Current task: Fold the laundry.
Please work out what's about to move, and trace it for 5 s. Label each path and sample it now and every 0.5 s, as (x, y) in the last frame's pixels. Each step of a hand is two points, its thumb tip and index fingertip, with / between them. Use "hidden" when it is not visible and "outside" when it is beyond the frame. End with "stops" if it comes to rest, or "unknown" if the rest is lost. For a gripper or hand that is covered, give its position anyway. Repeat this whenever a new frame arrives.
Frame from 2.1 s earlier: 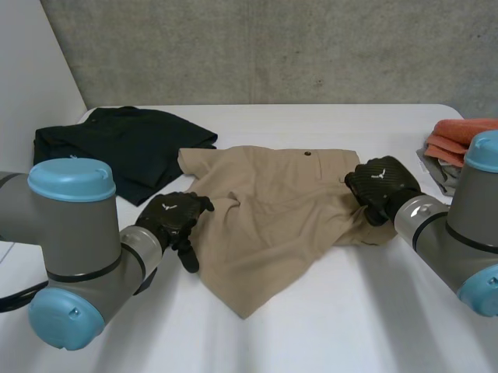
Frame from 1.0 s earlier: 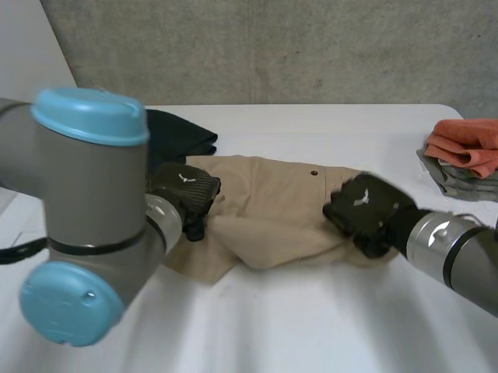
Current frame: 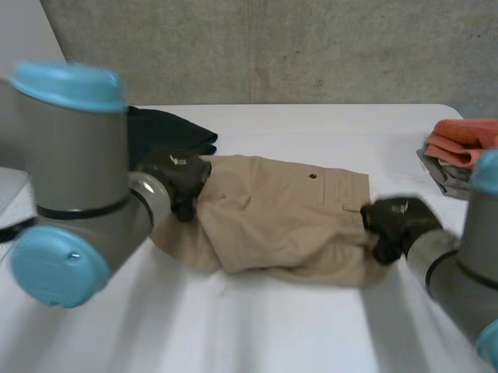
khaki shorts: (272, 222) (237, 124) (254, 187) (259, 205) (256, 201) (256, 205) (271, 238) (275, 197) (241, 133) (204, 177) (207, 181)
left robot hand: (186, 217)/(202, 187) outside (154, 73)/(164, 39) (159, 137)/(169, 73) (159, 221)/(180, 163) (155, 294)/(186, 242) (138, 324)/(176, 276) (128, 341)/(170, 297) outside (174, 182)/(192, 148) (147, 213)/(169, 176)
right robot hand: (378, 255)/(366, 226) outside (365, 101)/(363, 62) (344, 156)/(341, 95) (343, 219)/(329, 167) (350, 275)/(327, 236) (383, 307)/(361, 291) (402, 326)/(381, 323) outside (326, 174)/(294, 110) (281, 175)/(248, 135)

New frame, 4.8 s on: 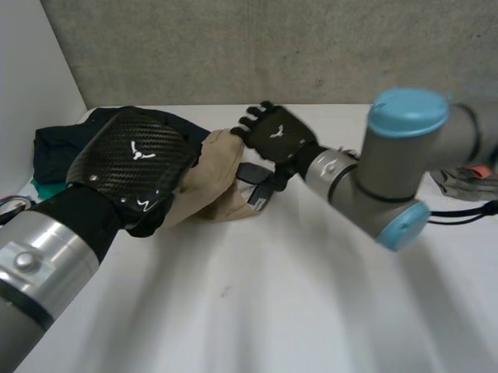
khaki shorts: (209, 180) (204, 182) (272, 212) (274, 118) (268, 92) (288, 219) (290, 251) (289, 259) (288, 264) (286, 260) (293, 249)
left robot hand: (160, 220)/(185, 179) (128, 202)/(145, 173) (135, 181)/(150, 154) (156, 54)/(168, 40) (147, 89)/(163, 70) (153, 295)/(189, 250) (170, 293)/(203, 250) (190, 240)/(215, 206) (199, 206)/(217, 176) (179, 221)/(201, 172) (178, 293)/(202, 237)
right robot hand: (279, 187)/(233, 131) (283, 157)/(271, 141) (391, 194)/(377, 177) (387, 77)/(375, 58) (392, 95)/(382, 74) (410, 273)/(388, 260) (409, 308)/(385, 296) (402, 308)/(380, 295) (398, 310)/(378, 298) (385, 277)/(369, 265) (385, 251)/(372, 234)

